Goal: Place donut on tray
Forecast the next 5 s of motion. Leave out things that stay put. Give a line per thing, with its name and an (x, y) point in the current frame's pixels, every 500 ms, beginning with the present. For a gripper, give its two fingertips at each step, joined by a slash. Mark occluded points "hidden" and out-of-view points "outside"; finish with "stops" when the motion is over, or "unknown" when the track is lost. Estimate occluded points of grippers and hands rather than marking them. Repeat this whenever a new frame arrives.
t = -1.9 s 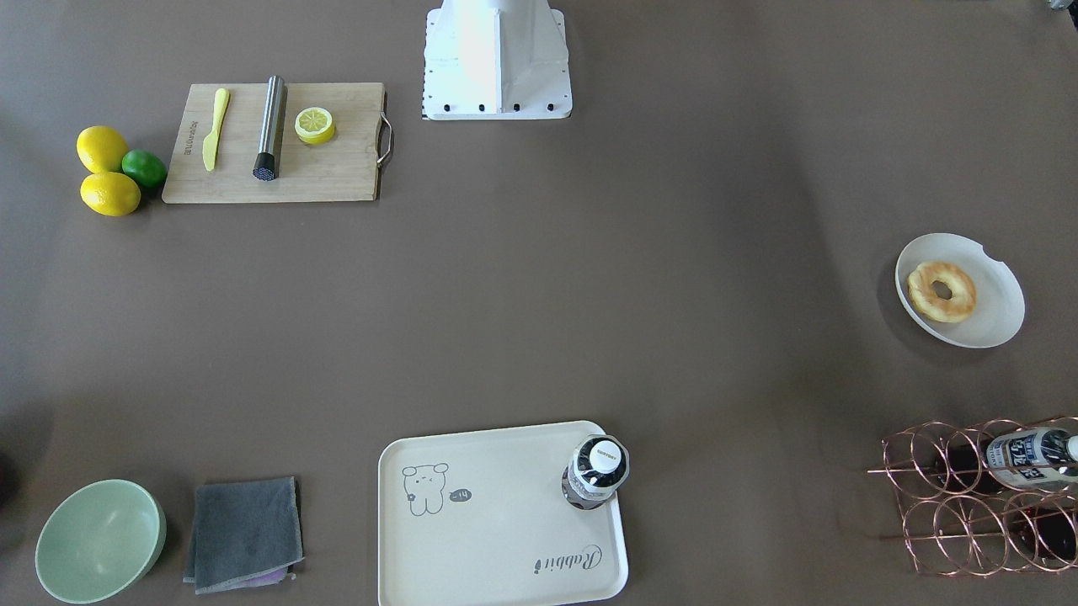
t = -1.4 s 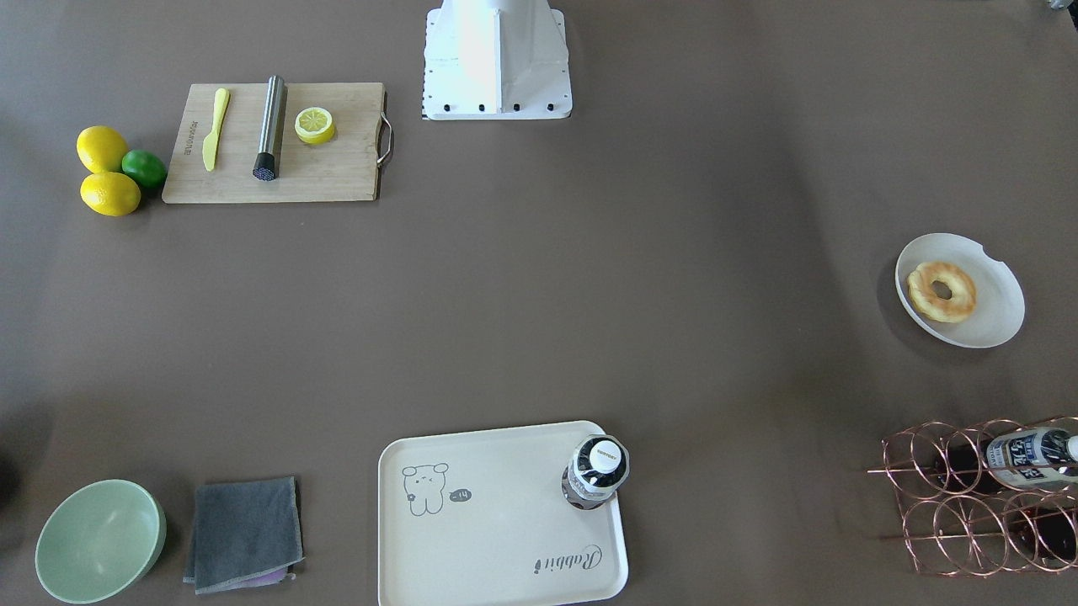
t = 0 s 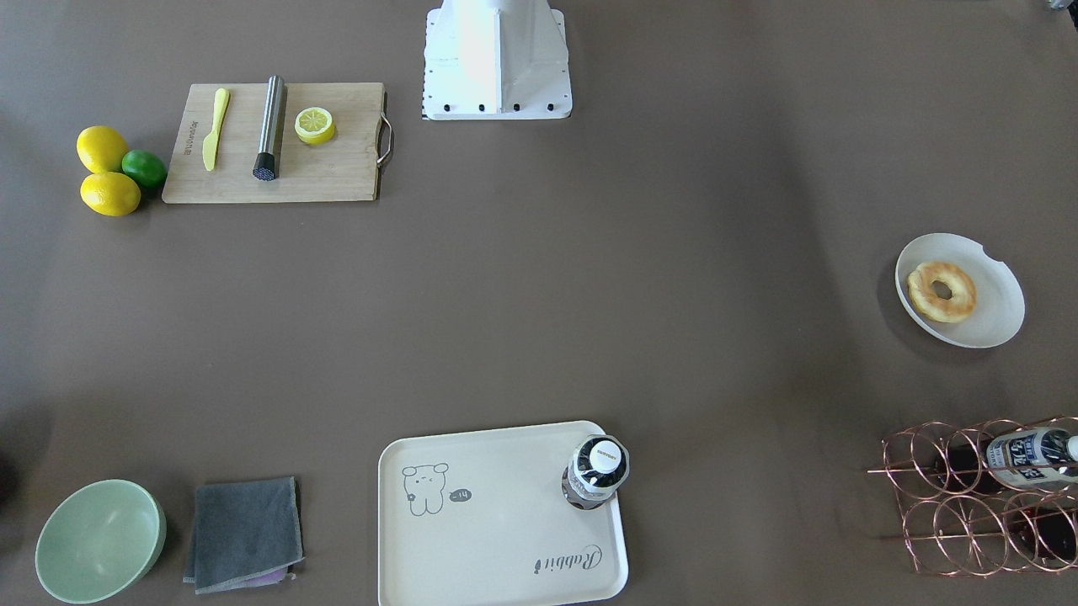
white plate: (960, 291) (960, 291) (960, 291) (960, 291) (960, 291) (960, 291) (953, 286) (932, 271) (904, 263) (813, 252) (685, 241)
golden donut: (942, 291) (942, 291) (942, 291) (942, 291) (942, 291) (942, 291) (934, 287) (912, 273) (885, 267) (797, 257) (672, 246)
robot's left gripper: outside outside outside outside/(1041, 272) (1059, 299)/(1008, 284) (1041, 298)/(999, 285) (1011, 292)/(998, 287) (990, 283)/(988, 283) (972, 273)/(970, 273) (878, 252)/(877, 251) (761, 231)/(759, 230)
robot's right gripper: outside outside outside outside outside outside outside outside outside outside (37, 260)/outside

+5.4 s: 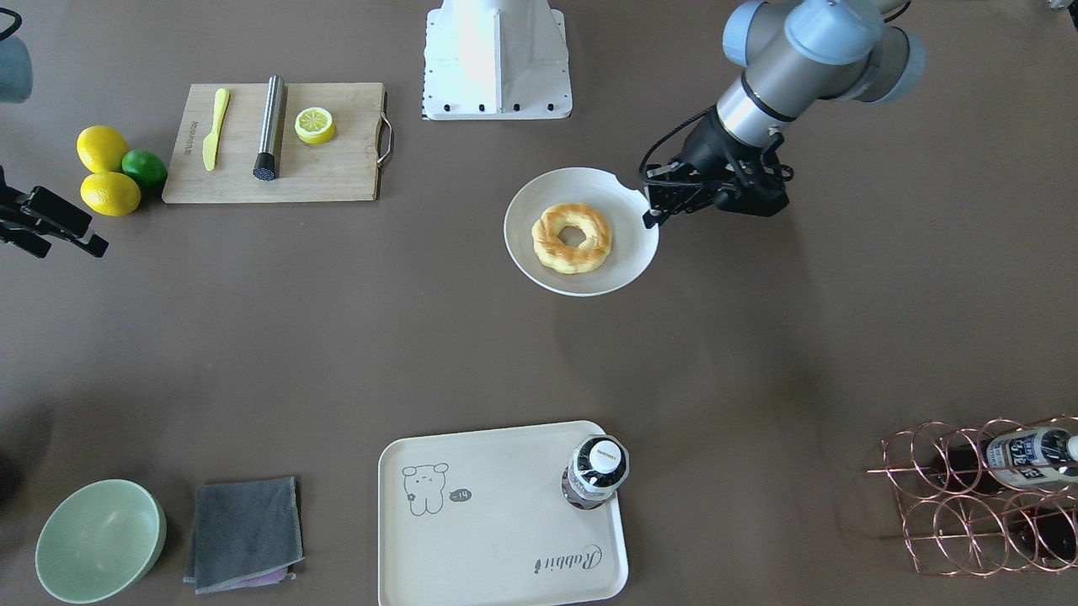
white plate: (581, 232) (504, 224) (427, 216) (373, 210) stops
golden donut: (571, 237) (495, 229) (419, 221) (366, 216) stops
robot's left gripper: (646, 224)/(644, 224) (514, 202)/(512, 202) (454, 196)/(452, 196) (445, 197)/(443, 197) (445, 198)/(443, 198) (446, 198)/(444, 198) (446, 197)/(444, 197) (446, 197)/(444, 197) (447, 198)/(445, 197) stops
robot's right gripper: (105, 251)/(52, 253) (179, 233)/(127, 237) (240, 221)/(188, 228) (281, 208)/(228, 216) (313, 200)/(261, 206) (325, 204)/(274, 207) (331, 209)/(285, 209) (326, 206)/(301, 206) (323, 205)/(307, 205) (321, 206)/(311, 205) (319, 202)/(317, 201)

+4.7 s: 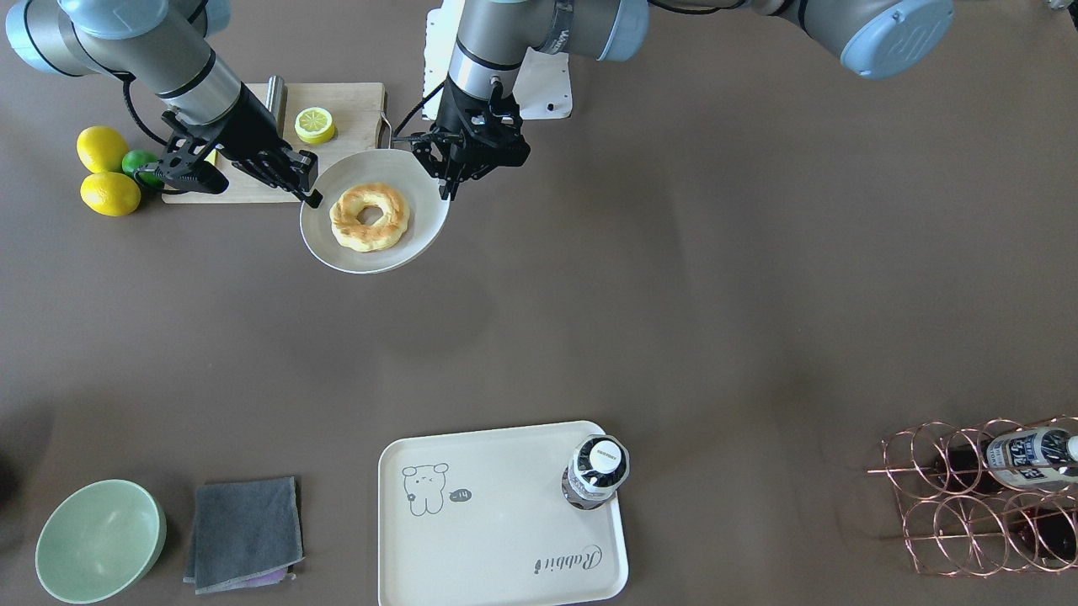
white plate: (376, 212) (374, 218) (370, 282) (366, 352) (403, 463) (436, 507) (461, 512) stops
golden donut: (369, 217) (370, 226) (366, 290) (362, 359) (396, 467) (428, 508) (453, 511) stops
robot's left gripper: (447, 196)/(444, 196) (483, 196)/(458, 192) (590, 203)/(531, 187) (719, 243)/(660, 221) (787, 259)/(728, 234) (791, 259)/(732, 234) (792, 260)/(733, 235) (794, 260)/(735, 236) (897, 263)/(836, 235) outside/(1036, 227) outside
robot's right gripper: (319, 204)/(316, 204) (317, 202)/(315, 201) (304, 215)/(302, 214) (309, 297)/(307, 296) (371, 414)/(369, 412) (406, 456)/(405, 454) (442, 446)/(432, 434) (411, 444)/(375, 411) (184, 405)/(133, 382) outside outside

